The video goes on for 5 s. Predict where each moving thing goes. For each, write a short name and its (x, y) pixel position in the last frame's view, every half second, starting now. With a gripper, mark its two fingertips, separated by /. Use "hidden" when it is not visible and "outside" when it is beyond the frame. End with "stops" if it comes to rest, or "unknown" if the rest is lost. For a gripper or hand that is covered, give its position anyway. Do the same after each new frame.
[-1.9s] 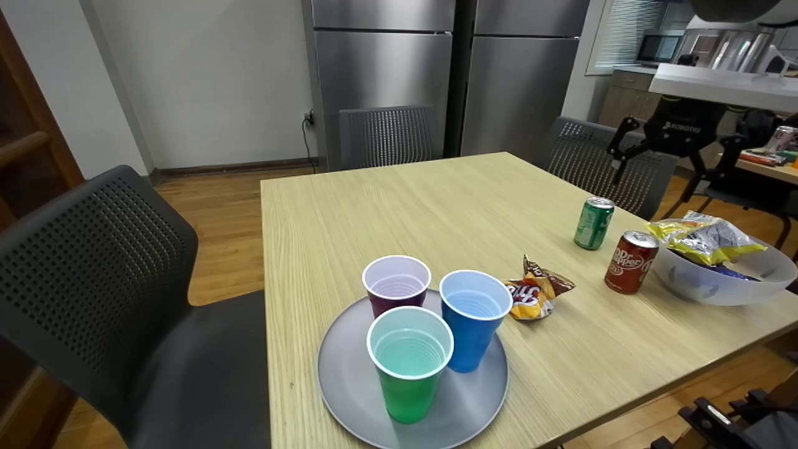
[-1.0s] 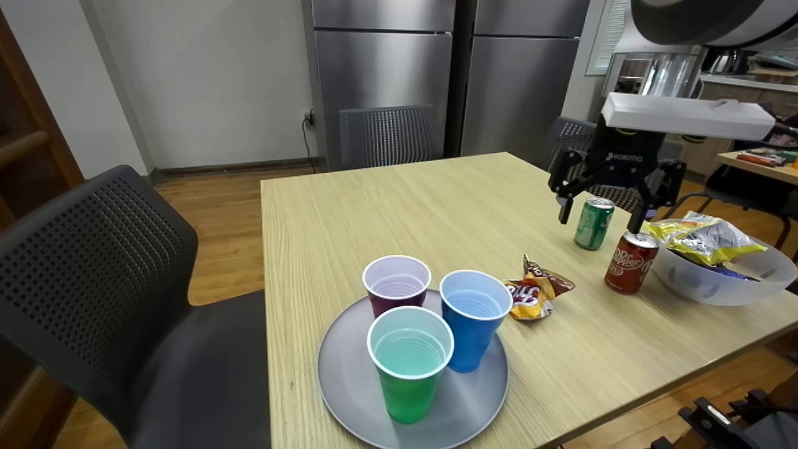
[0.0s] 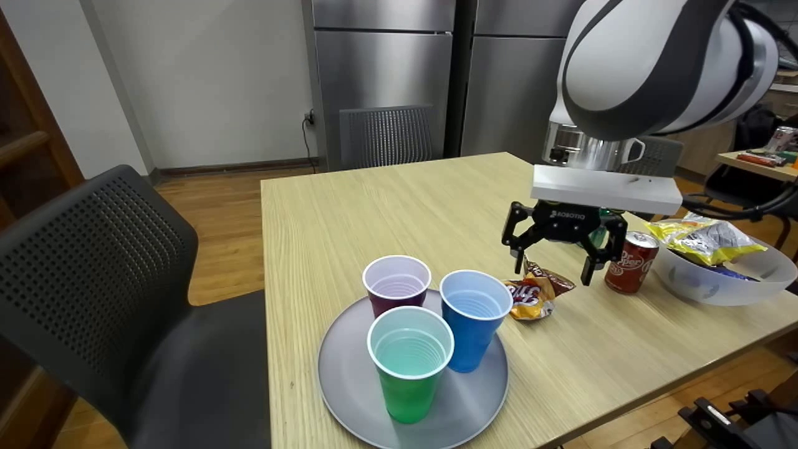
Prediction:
orange and brown snack bag: (536, 291) (536, 291) (535, 290) (531, 286) (522, 279) (515, 267) (509, 255) (516, 232) (542, 198) (580, 175) (626, 172)
gripper: (582, 280)/(520, 272) (560, 286)/(502, 276) (544, 286)/(491, 276) (532, 284)/(489, 275) (515, 284)/(502, 282) (508, 282)/(507, 282) (504, 264)/(504, 264) (514, 232)/(514, 232) (542, 198)/(541, 198) (579, 172)/(579, 172) (628, 164)/(627, 164)

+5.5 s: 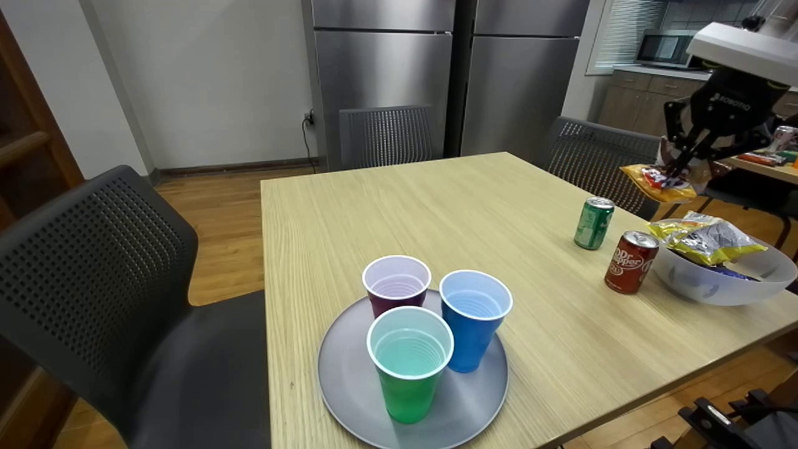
orange and brown snack bag: (671, 177) (725, 196) (755, 220) (768, 241) (762, 245) (752, 250) (749, 255) stops
gripper: (673, 175)/(672, 174) (725, 194)/(724, 194) (762, 217)/(761, 216) (772, 237)/(771, 237) (762, 240)/(762, 240) (753, 244)/(752, 244) (749, 252)/(748, 252) (747, 254)/(746, 253) (765, 255)/(728, 242) (783, 251)/(716, 228) (769, 234)/(705, 212)

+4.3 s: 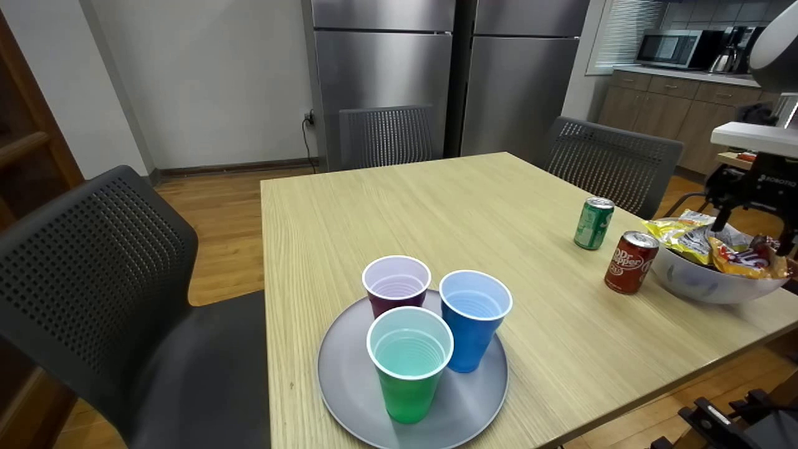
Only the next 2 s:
gripper: (780, 254)/(719, 233) (775, 241)/(709, 219) (758, 218)/(693, 197) (739, 199)/(672, 183) (709, 186)/(642, 177)

